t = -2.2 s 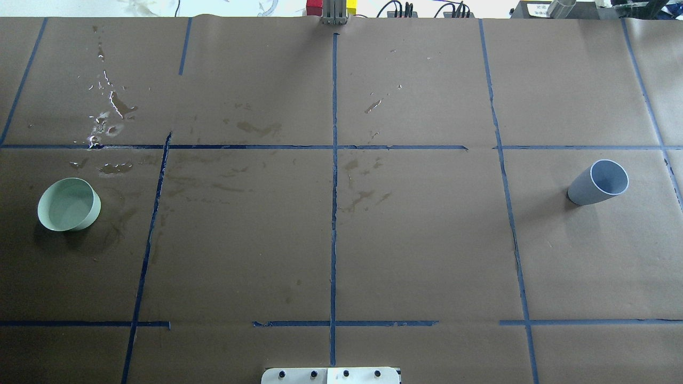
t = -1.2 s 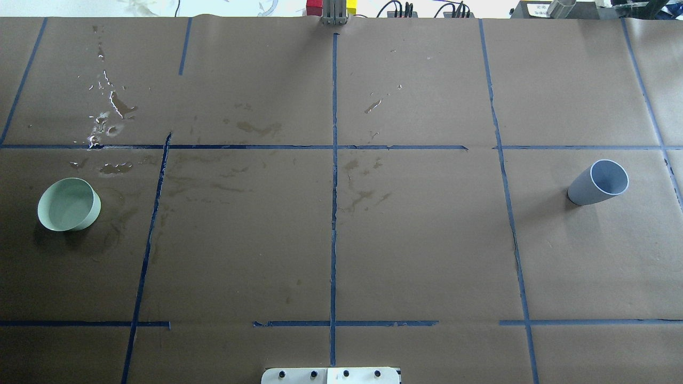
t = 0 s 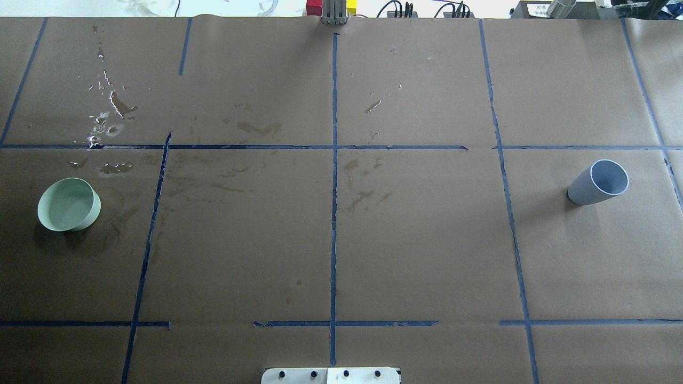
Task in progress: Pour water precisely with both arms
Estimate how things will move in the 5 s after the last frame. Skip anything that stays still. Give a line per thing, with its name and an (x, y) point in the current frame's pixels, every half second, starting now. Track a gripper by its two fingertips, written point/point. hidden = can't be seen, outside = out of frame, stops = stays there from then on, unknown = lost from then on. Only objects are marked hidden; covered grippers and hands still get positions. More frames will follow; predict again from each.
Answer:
pale green bowl: (69, 205) (69, 205) (69, 205) (69, 205) (69, 205) (69, 205) (83, 197) (128, 187) (194, 178) (270, 195) (309, 198)
robot's left gripper: outside outside outside/(3, 194) (7, 196)/(45, 195) (24, 203)/(53, 202) (36, 205)/(50, 205) (52, 198)/(54, 198) (92, 182)/(93, 182) (167, 180)/(168, 180) (244, 200)/(245, 200) (295, 202)/(296, 201)

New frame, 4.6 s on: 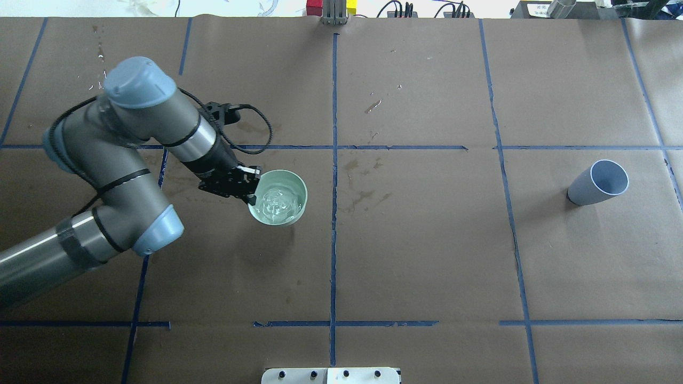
pale green bowl: (277, 197) (312, 198) (339, 199) (339, 199) (333, 200) stops
robot's left gripper: (250, 201)/(251, 201) (297, 202)/(298, 202) (311, 203)/(312, 203) (312, 203)/(313, 203) (306, 204)/(307, 204) (299, 202)/(316, 200) (289, 197)/(326, 192) (264, 196)/(302, 190) (251, 191)/(289, 184) (239, 189)/(279, 182) (226, 190)/(267, 183)
robot's right gripper: outside outside outside outside outside outside outside (676, 205)/outside (616, 212)/(656, 208) (605, 224)/(645, 220) (600, 223)/(642, 218)

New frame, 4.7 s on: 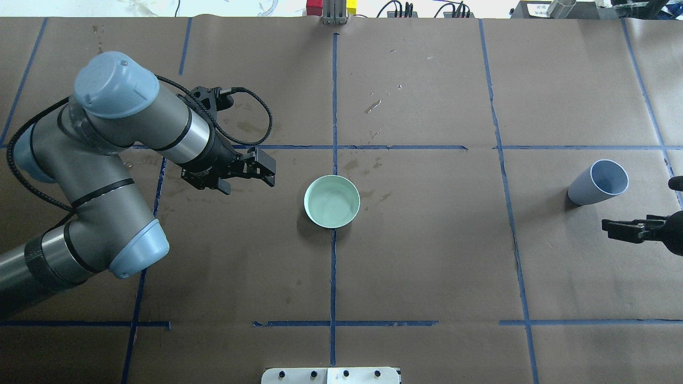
robot's left gripper: (231, 190)/(272, 183) (225, 189)/(266, 182) (225, 187)/(266, 180) (224, 185)/(265, 177) (223, 182)/(264, 174) (217, 181)/(259, 173) (211, 178)/(252, 170) (203, 178)/(244, 169) (201, 177)/(242, 168) stops
robot's right gripper: (603, 225)/(644, 220) (598, 222)/(640, 218) (597, 219)/(638, 219) (602, 214)/(645, 214) (596, 208)/(640, 206) (588, 207)/(631, 205) (577, 207)/(620, 205) (574, 208)/(615, 206) (576, 202)/(618, 200) (580, 193)/(622, 192) (577, 189)/(619, 189)

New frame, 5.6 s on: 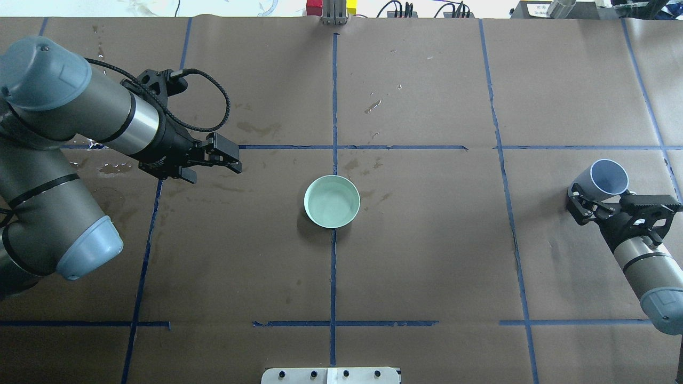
tall blue cup: (598, 182) (599, 180) (599, 179) (598, 173) (589, 162) (555, 150) (493, 149) (431, 155) (402, 165) (391, 166) (383, 168)
robot's left gripper: (197, 178)/(238, 169) (196, 179)/(237, 170) (194, 178)/(235, 169) (193, 177)/(234, 168) (187, 180)/(228, 171) (183, 182)/(224, 173) (175, 186)/(216, 177) (165, 192)/(207, 182) stops
robot's right gripper: (574, 186)/(616, 186) (570, 184)/(611, 183) (572, 182)/(610, 182) (577, 177)/(613, 175) (572, 168)/(609, 164) (530, 156)/(567, 150) (470, 158)/(507, 149) (412, 165)/(449, 155) (385, 174)/(420, 161) (381, 177)/(413, 161) (375, 179)/(401, 161)

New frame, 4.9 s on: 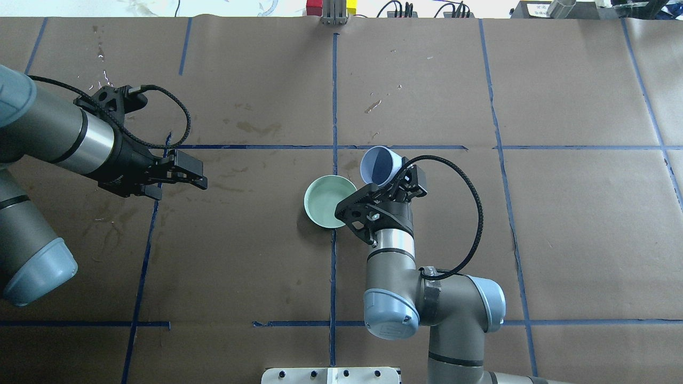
tall blue cup: (384, 167) (377, 169) (375, 168) (376, 167) (376, 165) (376, 164) (375, 164) (372, 165) (368, 166) (369, 168) (406, 172)
robot's right gripper: (376, 178)/(403, 160) (368, 177)/(390, 158) (367, 177)/(381, 156) (372, 175)/(378, 153) (374, 175)/(373, 154) (376, 172)/(372, 152) (378, 172)/(371, 151) (371, 171)/(369, 150) (362, 174)/(374, 151) (360, 175)/(387, 156) (388, 177)/(423, 166)

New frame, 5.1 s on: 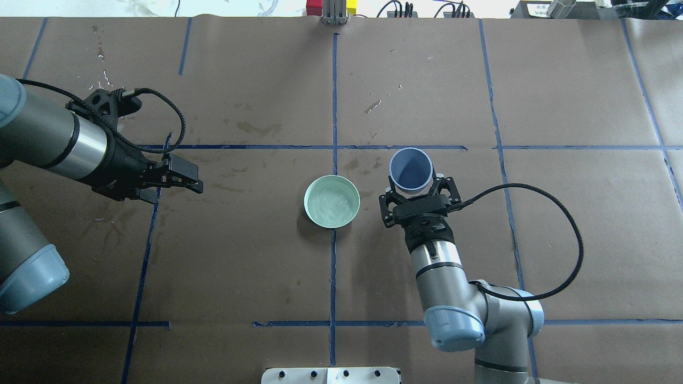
tall blue cup: (411, 173) (476, 175) (557, 167) (606, 172) (629, 178) (624, 178) (618, 178) (613, 180) stops
robot's right gripper: (393, 177)/(428, 167) (453, 177)/(488, 172) (528, 168)/(564, 165) (581, 172)/(616, 172) (603, 178)/(639, 178) (602, 179)/(637, 180) (595, 179)/(629, 180) (591, 180)/(631, 181) (591, 176)/(631, 178) (599, 170)/(641, 171) (616, 157)/(661, 157)

